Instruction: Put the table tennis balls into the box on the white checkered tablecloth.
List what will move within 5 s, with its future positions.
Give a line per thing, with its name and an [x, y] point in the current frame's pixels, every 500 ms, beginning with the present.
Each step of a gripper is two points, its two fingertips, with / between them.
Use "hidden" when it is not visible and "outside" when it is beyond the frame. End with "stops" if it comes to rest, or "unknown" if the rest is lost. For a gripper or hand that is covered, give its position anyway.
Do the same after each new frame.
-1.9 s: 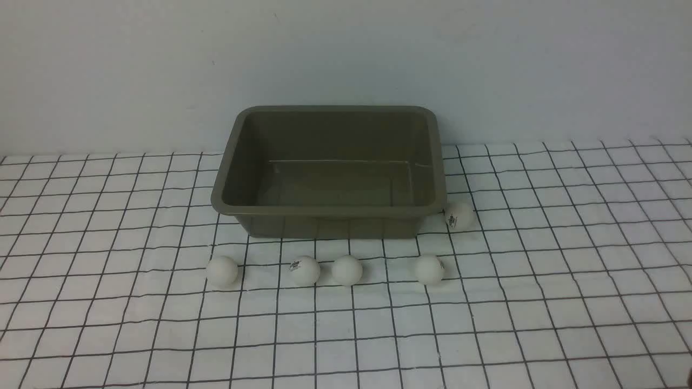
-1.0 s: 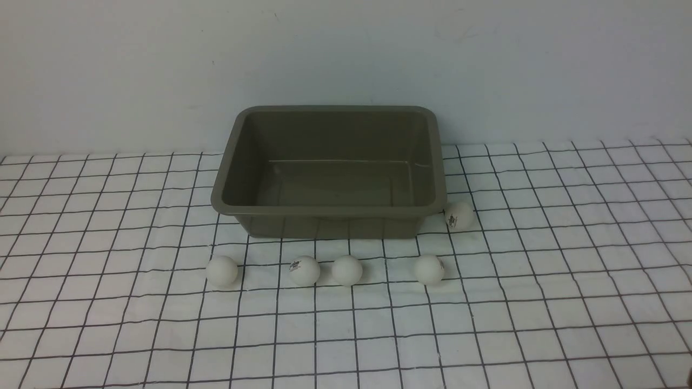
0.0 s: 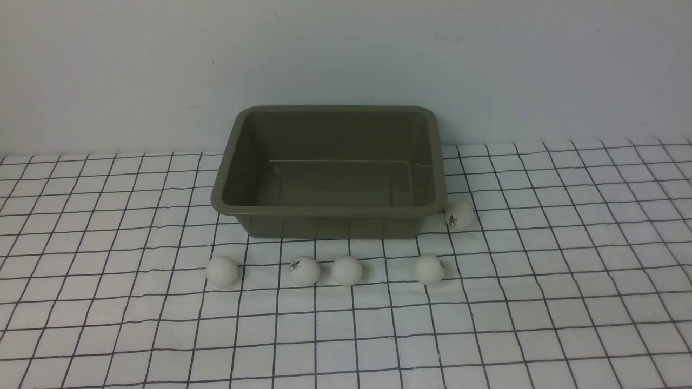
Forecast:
white table tennis ball with logo: [460, 217] [460, 217] [460, 217] [460, 217] [460, 217] [460, 217] [460, 217] [460, 217] [460, 217] hidden [463, 147]
robot's left gripper: outside outside outside/[23, 376] outside outside outside/[42, 319] [3, 297]/[56, 315] [16, 323]/[65, 342] [15, 327]/[64, 347] [15, 332]/[64, 352] [14, 332]/[63, 353]
robot's right gripper: outside outside outside outside outside [580, 267]/[620, 238] [508, 214]/[533, 193] [481, 187]/[498, 164] [472, 214]/[488, 192] [448, 225]/[463, 204] [452, 206]/[464, 191]

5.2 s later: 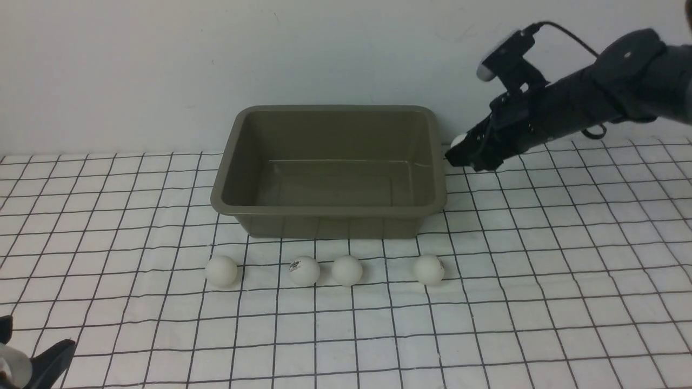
white table tennis ball with logo: [463, 147] [410, 153] [347, 200] [281, 182] [271, 179] [271, 187] [270, 199] [268, 201] [271, 194] stops
white table tennis ball: [429, 269] [429, 269] [429, 269] [429, 269] [429, 269] hidden hidden hidden [470, 180] [418, 157] [401, 160]
robot's right gripper: [450, 159]/[465, 144] [398, 165]/[411, 148] [443, 115]/[463, 87] [486, 196]/[510, 171] [420, 270]/[451, 249] [426, 278]/[458, 260] [410, 272]/[440, 255] [415, 271]/[435, 257] [468, 203]/[490, 189] [396, 159]/[416, 147] [389, 148]/[419, 126]

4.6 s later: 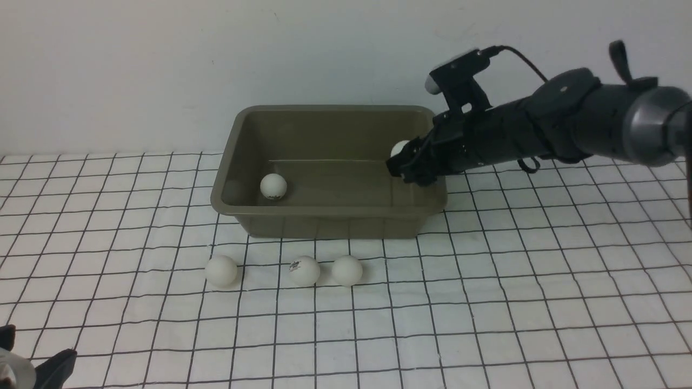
white table tennis ball: [403, 153] [401, 163] [398, 173] [401, 169] [401, 178] [400, 189] [398, 188] stops
robot's left gripper: [17, 342]/[65, 363] [16, 342]/[65, 363] [30, 339]/[77, 360] [55, 338]/[99, 355] [99, 302]/[137, 313] [166, 265]/[199, 280] [191, 258]/[222, 271] [204, 249]/[233, 259] [206, 260]/[234, 270] [212, 266]/[233, 274] [212, 218]/[234, 229]
robot's right gripper: [391, 167]/[411, 154] [399, 115]/[430, 91] [436, 224]/[467, 192] [406, 265]/[436, 228] [402, 269]/[432, 233] [403, 269]/[431, 232] [403, 267]/[431, 230] stops

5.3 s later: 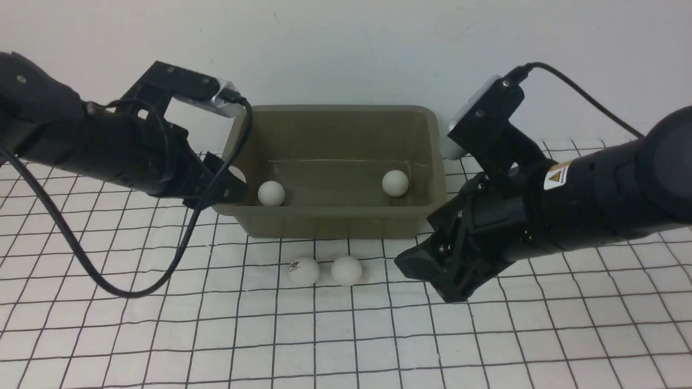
white table tennis ball with logo: [271, 194] [271, 192] [275, 180] [274, 184] [276, 199] [291, 205] [306, 211] hidden hidden hidden [313, 214]
robot's left gripper: [232, 162]/[253, 173] [289, 164]/[308, 180] [248, 106]/[269, 128] [228, 178]/[254, 198] [228, 312]/[257, 333] [254, 241]/[284, 256] [276, 255]/[306, 272] [283, 266]/[319, 279] [300, 263]/[333, 272] [317, 248]/[342, 255] [304, 153]/[328, 169]

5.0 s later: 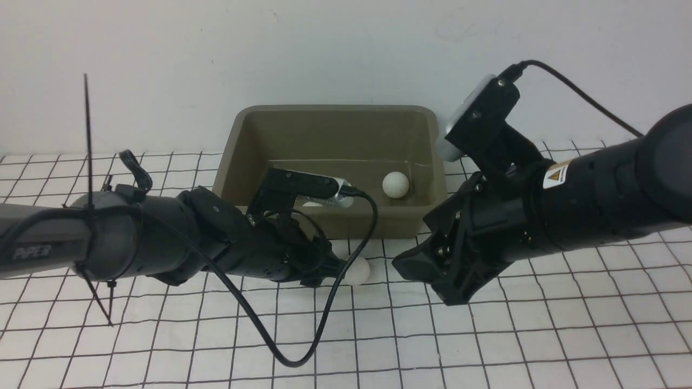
white table tennis ball: [396, 185] [396, 185] [397, 182] [400, 176] [401, 173] stops
white table tennis ball with logo: hidden hidden [340, 176] [386, 194] [390, 191] [394, 189] stops
robot's left gripper: [307, 152]/[329, 169] [319, 118]/[352, 136] [300, 184]/[336, 207] [308, 248]/[341, 267] [294, 271]/[326, 293] [318, 249]/[350, 262] [339, 264]/[369, 283] [343, 293]/[373, 312] [347, 351]/[377, 367] [304, 292]/[335, 305] [330, 254]/[359, 271]
robot's right gripper: [402, 269]/[426, 233] [402, 274]/[427, 237] [416, 258]/[441, 218] [459, 224]/[488, 183] [461, 216]/[491, 176] [458, 207]/[489, 166] [461, 206]/[492, 165] [461, 201]/[492, 160] [459, 192]/[490, 151] [458, 191]/[490, 150] [456, 180]/[489, 139]

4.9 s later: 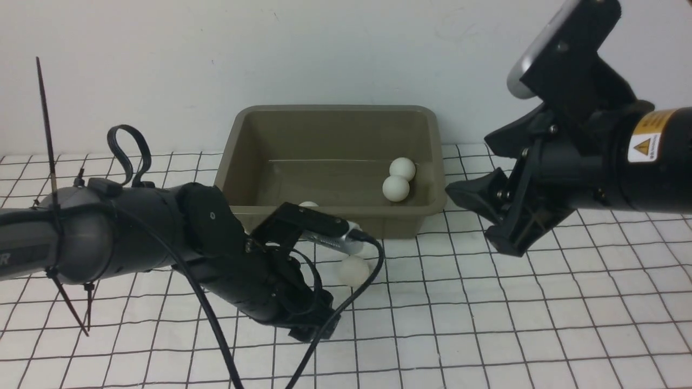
white table tennis ball: [354, 270] [354, 270] hidden hidden hidden [337, 177] [288, 159] [292, 190] stops
robot's left gripper: [322, 262]/[352, 278] [335, 248]/[370, 268] [346, 248]/[381, 268] [340, 258]/[375, 276] [349, 261]/[371, 273] [332, 155]/[356, 171] [281, 133]/[314, 152] [286, 58]/[329, 79] [291, 58]/[333, 80] stops
robot's right gripper: [456, 181]/[489, 140] [456, 179]/[489, 138] [456, 179]/[489, 138] [456, 179]/[489, 138] [455, 178]/[489, 137] [454, 173]/[487, 133] [467, 132]/[504, 86] outside outside [686, 339]/outside [665, 384]/outside

